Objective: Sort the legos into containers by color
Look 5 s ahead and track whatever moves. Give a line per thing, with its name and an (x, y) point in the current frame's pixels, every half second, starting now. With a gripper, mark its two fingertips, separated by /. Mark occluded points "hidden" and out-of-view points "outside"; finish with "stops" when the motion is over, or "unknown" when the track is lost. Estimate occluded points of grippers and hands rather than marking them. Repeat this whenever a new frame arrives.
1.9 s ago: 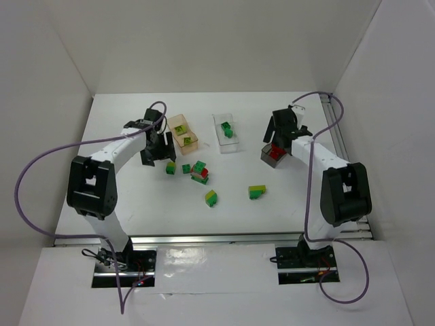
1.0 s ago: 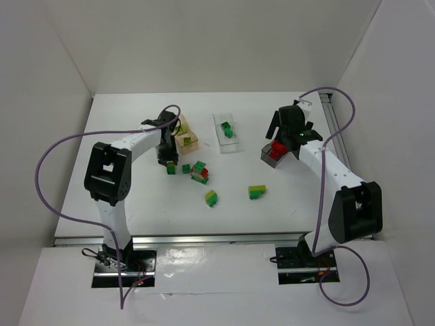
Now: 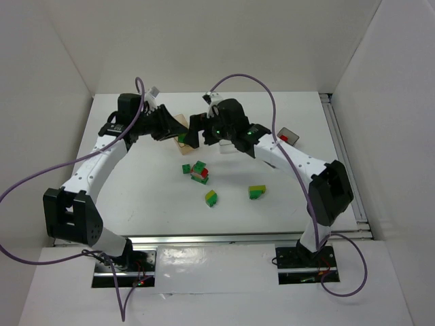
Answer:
small lime square brick: (181, 134) hidden (183, 132) (184, 128) (181, 124) (181, 132) (181, 134) hidden hidden hidden hidden
small green square brick: (181, 139) hidden (185, 139) (203, 146) (225, 126) hidden (221, 131) stops
rounded lime brick: (210, 195) (210, 195) (210, 195) (210, 195) (210, 195) (210, 195) (210, 195) (210, 195) hidden (222, 187) (222, 187)
green studded brick: (213, 200) (213, 200) (213, 200) (213, 200) (213, 200) (213, 200) (213, 200) hidden (217, 194) (227, 186) (227, 186)
robot's left gripper: (182, 133)/(186, 130) (182, 132)/(187, 130) (181, 131)/(186, 129) (181, 127)/(186, 124) (178, 124)/(183, 121) (174, 131)/(191, 125) (167, 129)/(186, 124) (168, 142)/(187, 139) (164, 141)/(183, 137) (167, 152)/(184, 149) (177, 169)/(191, 167)
robot's right gripper: (184, 141)/(202, 135) (180, 139)/(193, 136) (183, 139)/(190, 138) (201, 151)/(209, 148) (225, 131)/(233, 131) (221, 122)/(230, 122) (235, 132)/(248, 132) (209, 206)/(228, 195) (209, 202)/(227, 191) (223, 186)/(242, 180) (223, 174)/(244, 169)

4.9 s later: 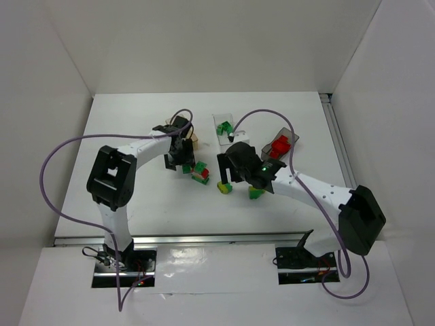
small green square brick: (186, 168) (187, 166) (211, 132) (224, 130) (224, 132) stops
rounded lime brick: (222, 187) (222, 187) (222, 187) (222, 187) (223, 187) hidden (227, 170) stops
robot's left gripper: (175, 169)/(191, 166) (183, 165)/(189, 164) (207, 123)/(213, 122) (218, 127)/(232, 124) (195, 124)/(210, 122) (178, 151)/(193, 150) (185, 150)/(200, 147) (216, 166)/(226, 164) (223, 172)/(230, 169) (229, 170)/(232, 168) (230, 171)/(232, 170)
robot's right gripper: (223, 175)/(243, 170) (225, 172)/(246, 168) (242, 155)/(264, 155) (250, 156)/(272, 158) (223, 185)/(244, 178) (220, 192)/(235, 185) (225, 183)/(235, 179) (228, 177)/(238, 172) stops

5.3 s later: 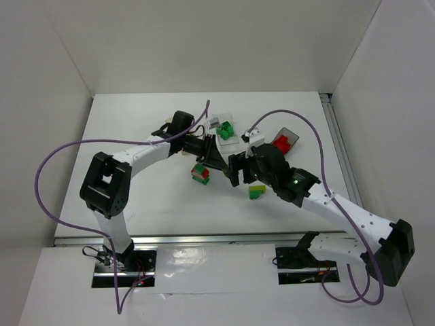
rounded lime brick: (226, 172) (224, 169) (224, 170) (224, 170) (225, 171) (226, 172) (225, 171) (213, 156) (190, 139) (184, 130) hidden
green studded brick: hidden (228, 165) (228, 167) (228, 167) (229, 168) (231, 170) (235, 169) (227, 144) (225, 135) (230, 144) (230, 144)
robot's left gripper: (225, 169)/(227, 168) (221, 167)/(222, 166) (221, 167)/(222, 166) (221, 167)/(222, 167) (222, 167)/(222, 167) (222, 168)/(223, 168) (220, 166)/(220, 166) (208, 153)/(212, 153) (181, 132)/(187, 131) (170, 133)/(190, 128) (192, 144)/(210, 146)
robot's right gripper: (227, 172)/(246, 164) (239, 160)/(251, 160) (230, 168)/(235, 165) (228, 168)/(230, 167) (225, 169)/(226, 167) (227, 170)/(228, 169) (237, 169)/(238, 169) (223, 138)/(229, 139) (222, 130)/(234, 131) (228, 129)/(249, 131) (243, 188)/(265, 191)

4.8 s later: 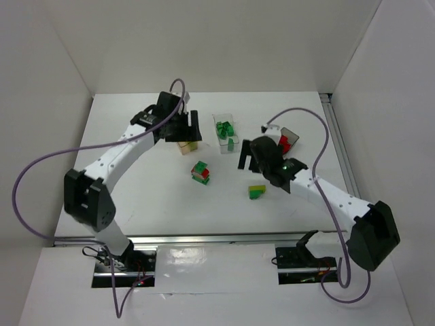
long lime brick: (257, 188) hidden (248, 190) (237, 194) (237, 194) (239, 195) (237, 188) (234, 174) (235, 174) (235, 174) hidden
green sloped brick: (255, 195) hidden (251, 194) (243, 193) (243, 193) hidden hidden hidden hidden hidden hidden
robot's left gripper: (182, 139)/(200, 138) (203, 158)/(220, 160) (202, 155)/(219, 158) (206, 166)/(223, 169) (209, 186)/(228, 184) (203, 167)/(221, 161) (192, 160)/(208, 152) (220, 170)/(233, 164) (228, 172)/(235, 168) (232, 172)/(236, 169) (234, 173)/(237, 171)
robot's right gripper: (242, 160)/(265, 163) (248, 193)/(269, 200) (231, 181)/(251, 186) (242, 169)/(262, 174) (241, 195)/(262, 195) (235, 198)/(251, 192) (233, 189)/(243, 184) (233, 174)/(243, 169) stops

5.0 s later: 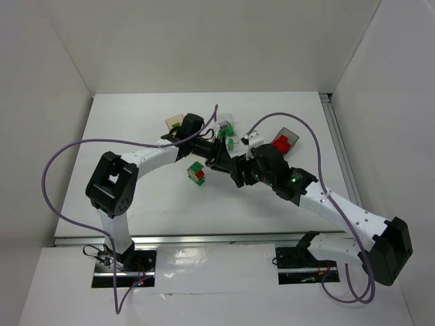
long lime brick: hidden (222, 170) (222, 169) (221, 169) (210, 161) (189, 137) (178, 130) (179, 135) stops
green sloped brick: hidden (229, 168) (228, 167) (228, 167) (238, 160) (234, 139) (229, 130) hidden hidden (228, 129) (228, 129)
green square brick: (196, 167) (196, 167) (196, 167) (196, 167) (196, 167) (196, 167) (196, 167) (196, 167) (196, 167) (196, 167) (207, 170)
red and green brick stack: (196, 177) (196, 177) (196, 177) (196, 177) (196, 177) (196, 177) (196, 177) (196, 177) (196, 177) (196, 177) (206, 179)
robot's left gripper: (234, 173)/(237, 171) (220, 166)/(221, 164) (220, 164)/(220, 163) (220, 164)/(220, 164) (211, 159)/(211, 159) (182, 124)/(187, 122) (172, 128)/(178, 126) (170, 129)/(189, 125) (147, 114)/(169, 108) (143, 132)/(164, 126) (148, 133)/(167, 127)
robot's right gripper: (231, 175)/(246, 168) (246, 155)/(258, 154) (230, 168)/(234, 165) (227, 171)/(228, 169) (239, 164)/(241, 164) (228, 132)/(235, 133) (221, 132)/(229, 132) (218, 125)/(233, 125) (193, 158)/(213, 148) (187, 165)/(207, 156) (202, 167)/(221, 160)

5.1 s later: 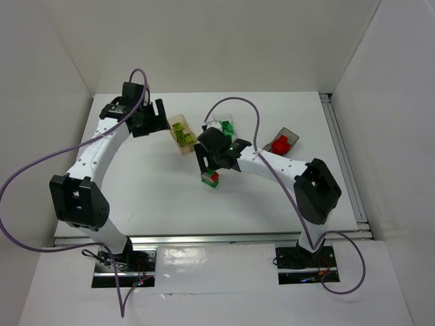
green square brick: (211, 171) hidden hidden hidden hidden (237, 149) (238, 151) (239, 152) (238, 141) (230, 131) (223, 128)
red and green brick stack: (210, 179) (210, 179) (209, 178) (207, 174) (209, 170) (226, 159) (227, 160) (226, 164) (213, 166) (196, 160) (188, 150)
robot's left gripper: (149, 133)/(168, 127) (151, 134)/(170, 129) (151, 135)/(170, 130) (152, 136)/(171, 131) (157, 143)/(176, 139) (199, 152)/(215, 160) (218, 156)/(231, 168) (227, 158)/(230, 161) (207, 166)/(211, 168) (186, 150)/(190, 150) (183, 146)/(186, 146)
robot's right gripper: (204, 166)/(224, 160) (202, 172)/(217, 172) (203, 171)/(216, 171) (198, 166)/(206, 165) (212, 156)/(220, 155) (233, 146)/(238, 148) (232, 150)/(237, 151) (233, 152)/(237, 153) (240, 142)/(245, 144) (216, 134)/(223, 134) (215, 119)/(227, 119)

